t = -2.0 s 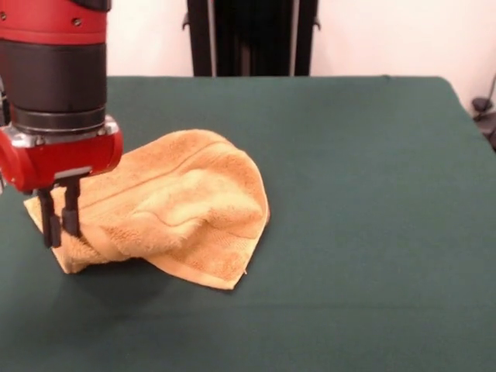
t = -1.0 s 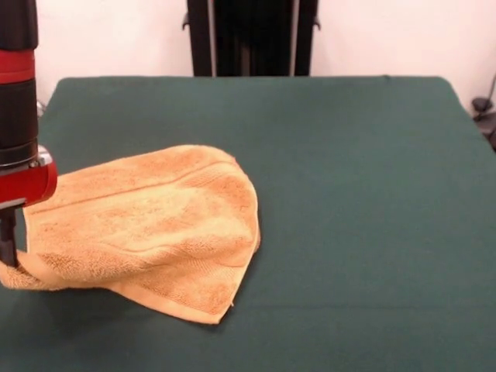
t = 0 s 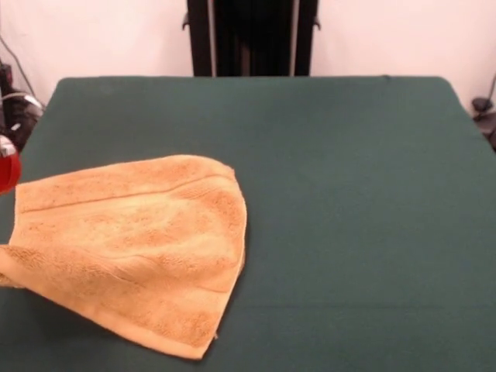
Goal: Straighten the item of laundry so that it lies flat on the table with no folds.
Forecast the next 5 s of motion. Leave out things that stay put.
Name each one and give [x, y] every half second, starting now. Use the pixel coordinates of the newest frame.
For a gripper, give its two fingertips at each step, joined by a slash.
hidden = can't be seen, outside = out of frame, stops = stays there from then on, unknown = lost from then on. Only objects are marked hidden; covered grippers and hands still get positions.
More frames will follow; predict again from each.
orange towel: [128, 250] [95, 267] [71, 274] stops
gripper: outside outside outside outside outside outside outside outside outside [34, 98]/outside [73, 100]/[35, 107]

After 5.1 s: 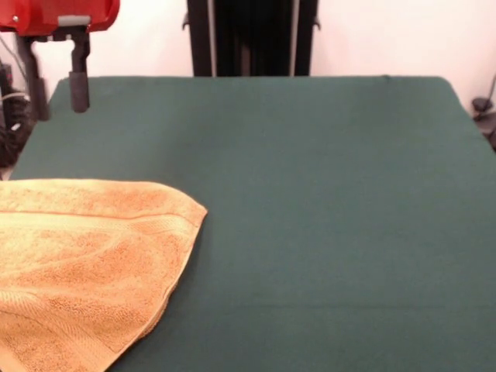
gripper: [80, 103]/[42, 111] [80, 114]/[80, 114] [74, 125]/[74, 125] [65, 166]/[65, 166] [91, 184]/[91, 184] [142, 180]/[142, 180] [161, 185]/[161, 185] [174, 196]/[174, 196] [191, 208]/[191, 208] [193, 222]/[193, 222] [177, 222]/[177, 222]

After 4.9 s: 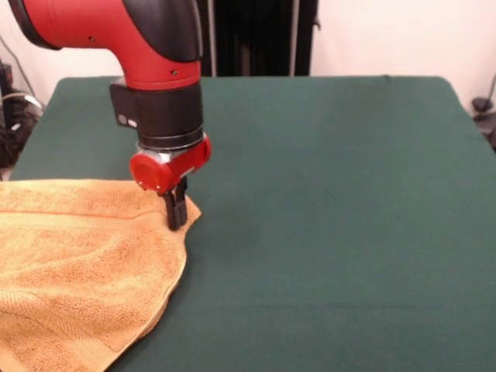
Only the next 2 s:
gripper: [181, 223]/[181, 223] [161, 231]/[161, 231] [151, 244]/[151, 244] [150, 242]/[150, 242] [148, 211]/[148, 211]

